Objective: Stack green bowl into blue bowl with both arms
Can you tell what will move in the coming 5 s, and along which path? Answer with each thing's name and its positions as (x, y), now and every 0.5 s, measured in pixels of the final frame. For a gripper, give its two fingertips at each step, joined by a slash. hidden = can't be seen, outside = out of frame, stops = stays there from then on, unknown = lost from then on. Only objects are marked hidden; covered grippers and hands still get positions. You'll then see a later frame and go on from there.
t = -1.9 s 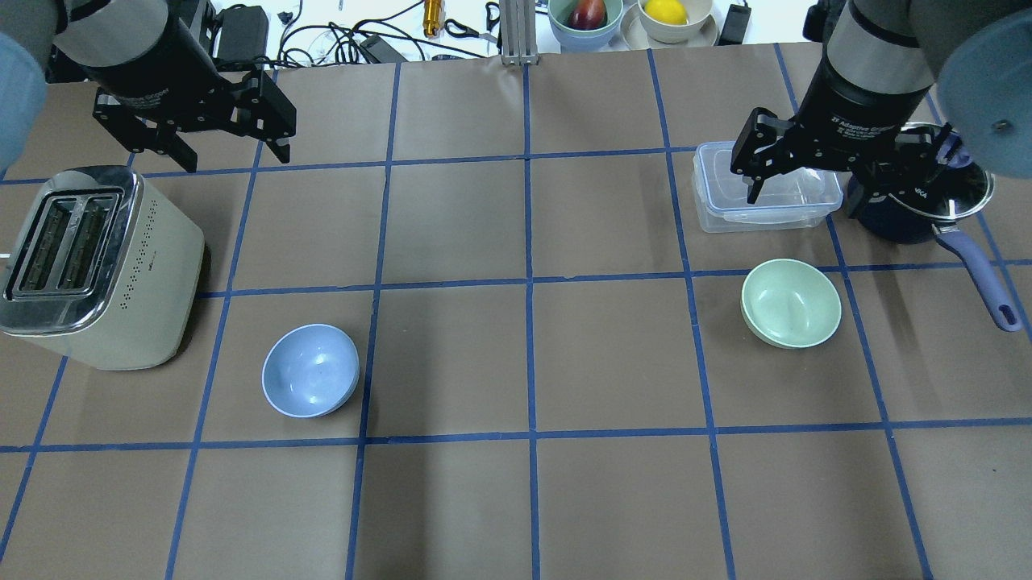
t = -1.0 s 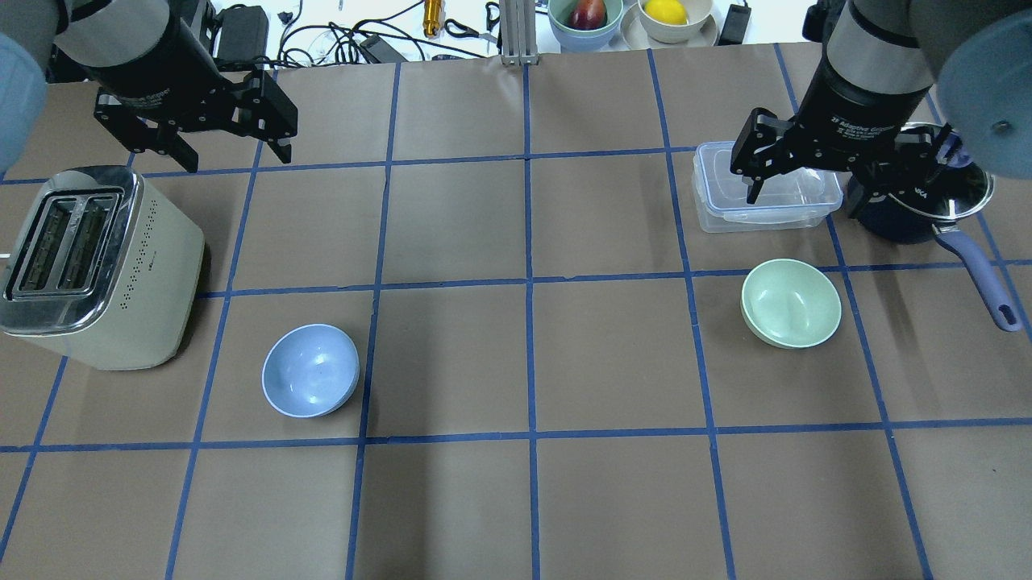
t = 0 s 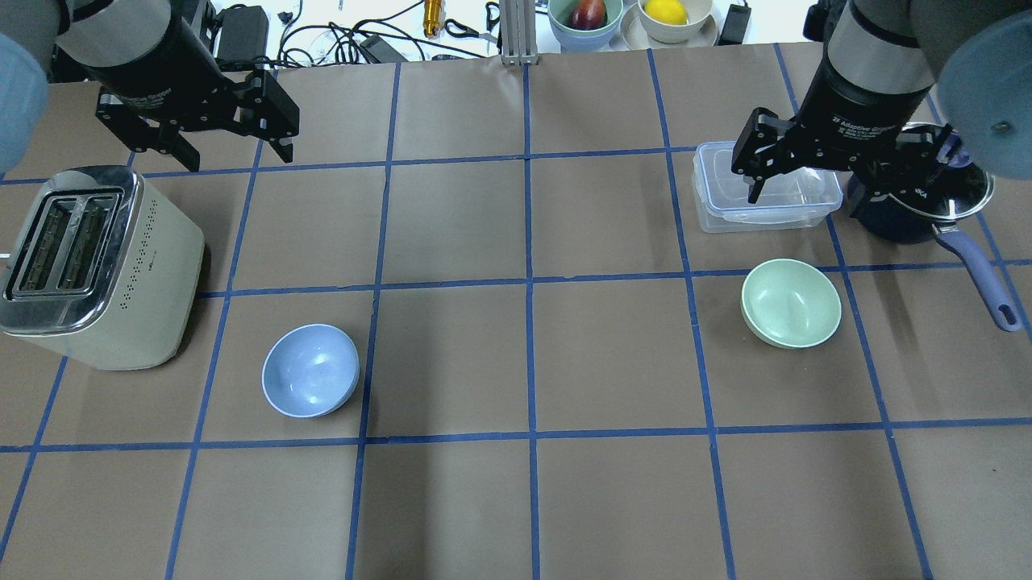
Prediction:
blue bowl: (311, 371) (311, 371) (311, 371) (311, 371) (311, 371) (311, 371) (312, 369) (331, 333) (414, 282) (493, 266) (524, 257)
robot's left gripper: (200, 164)/(285, 155) (202, 170)/(287, 162) (232, 223)/(308, 216) (281, 323)/(349, 316) (320, 365)/(383, 360) (333, 380)/(390, 376) (355, 373)/(368, 372) (377, 323)/(380, 323) (465, 267)/(468, 266) (534, 256)/(537, 256) (557, 253)/(560, 252)
robot's right gripper: (759, 196)/(851, 209) (769, 197)/(862, 208) (771, 195)/(865, 206) (770, 195)/(864, 206) (785, 194)/(881, 202) (829, 200)/(926, 200) (849, 224)/(934, 235) (844, 253)/(915, 273) (816, 276)/(879, 299) (800, 296)/(853, 317) (816, 315)/(825, 318)

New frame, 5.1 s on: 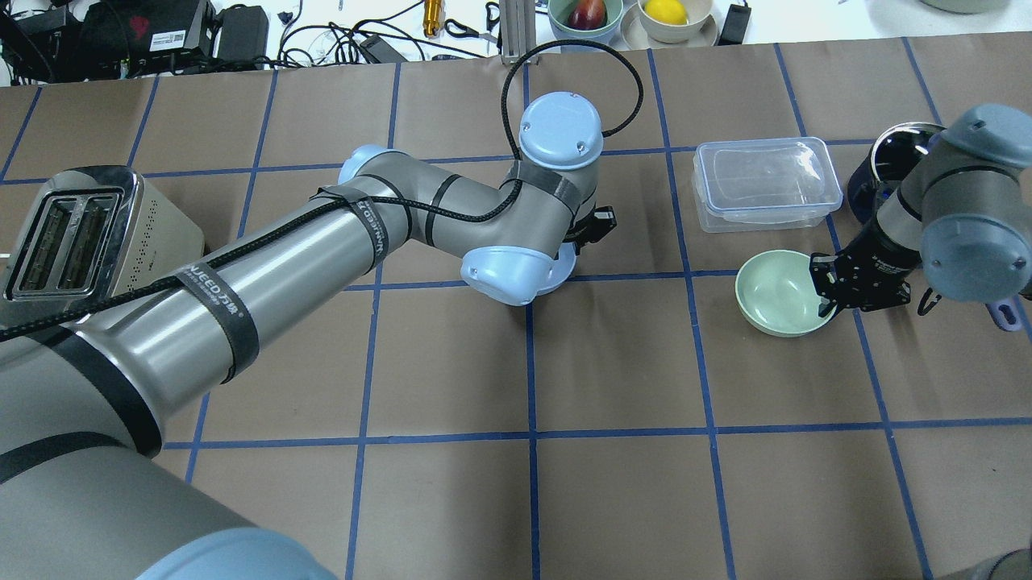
green bowl: (785, 293) (784, 271) (774, 258) (741, 247) (647, 225) (558, 212) (534, 223) (530, 241) (532, 250) stops
robot's left gripper: (558, 250)/(569, 248) (512, 223)/(569, 216) (357, 175)/(426, 176) (225, 169)/(307, 173) (193, 166)/(278, 168) stops
robot's right gripper: (821, 312)/(825, 313) (821, 288)/(825, 289) (821, 279)/(824, 281) (801, 273)/(805, 274) (698, 241)/(701, 243) (567, 236)/(571, 237) (563, 241)/(566, 242) (573, 266)/(576, 267) (567, 265)/(569, 266) (557, 262)/(565, 266) (560, 231)/(600, 246)

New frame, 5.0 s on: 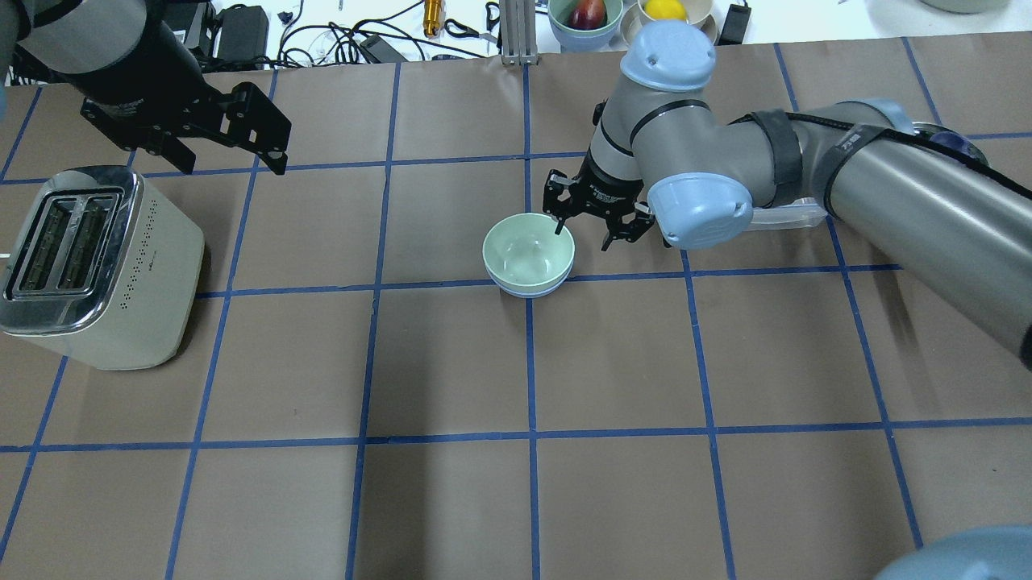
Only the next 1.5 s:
robot's right gripper: (560, 231)/(600, 246) (612, 215)/(679, 229) (691, 225)/(771, 223) (715, 211)/(800, 207)

